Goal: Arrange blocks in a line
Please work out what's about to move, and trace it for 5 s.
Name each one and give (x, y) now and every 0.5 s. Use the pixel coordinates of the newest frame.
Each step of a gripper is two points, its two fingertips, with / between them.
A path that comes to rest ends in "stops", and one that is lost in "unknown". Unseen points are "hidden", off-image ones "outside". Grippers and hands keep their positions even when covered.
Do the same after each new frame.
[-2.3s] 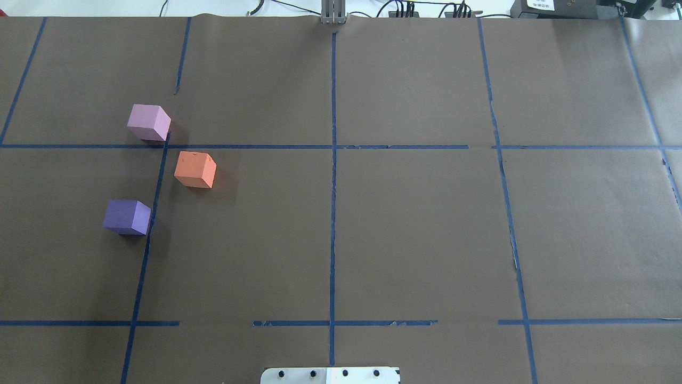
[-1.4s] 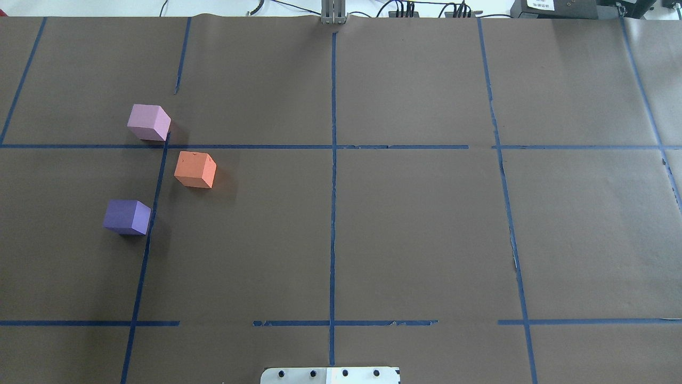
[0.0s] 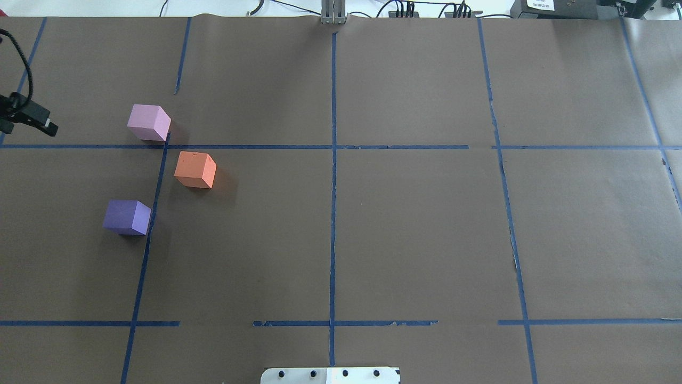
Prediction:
orange block: (195, 170) (195, 170) (195, 170) (195, 170) (195, 170) (195, 170) (195, 170) (195, 168) (189, 162) (152, 158) (115, 153)
robot's left gripper: (11, 128)/(52, 132) (104, 137)/(145, 139) (141, 151)/(182, 153) (158, 160)/(197, 163) (168, 159)/(205, 162) (175, 166)/(211, 169) (178, 171)/(213, 175) (181, 172)/(212, 175) (182, 160)/(205, 162) (130, 134)/(156, 135) (94, 149)/(120, 152)

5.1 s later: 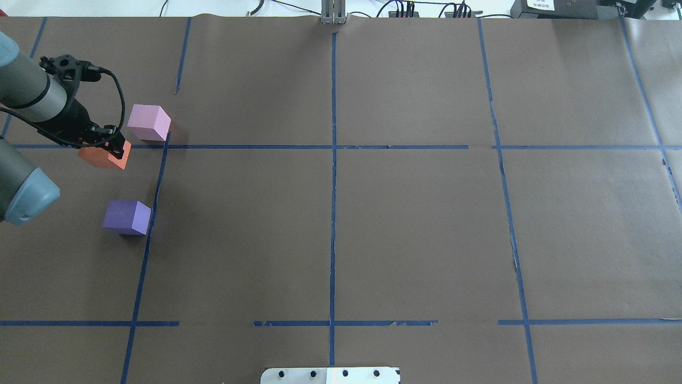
orange block: (106, 151) (118, 155) (129, 161) (132, 165) stops
robot's left gripper: (94, 151)/(120, 155) (108, 156)/(132, 159) (120, 164)/(143, 166) (124, 168)/(147, 170) (123, 170)/(147, 172) (124, 171)/(147, 173) (118, 169)/(150, 173) (115, 168)/(151, 172) (111, 163)/(148, 166) (79, 140)/(119, 141) outside/(40, 119)

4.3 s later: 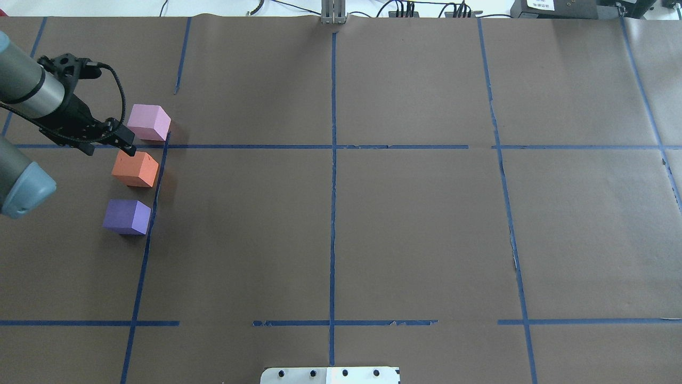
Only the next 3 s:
robot's left gripper: (94, 152)/(133, 153) (30, 117)/(73, 119) outside outside outside stops

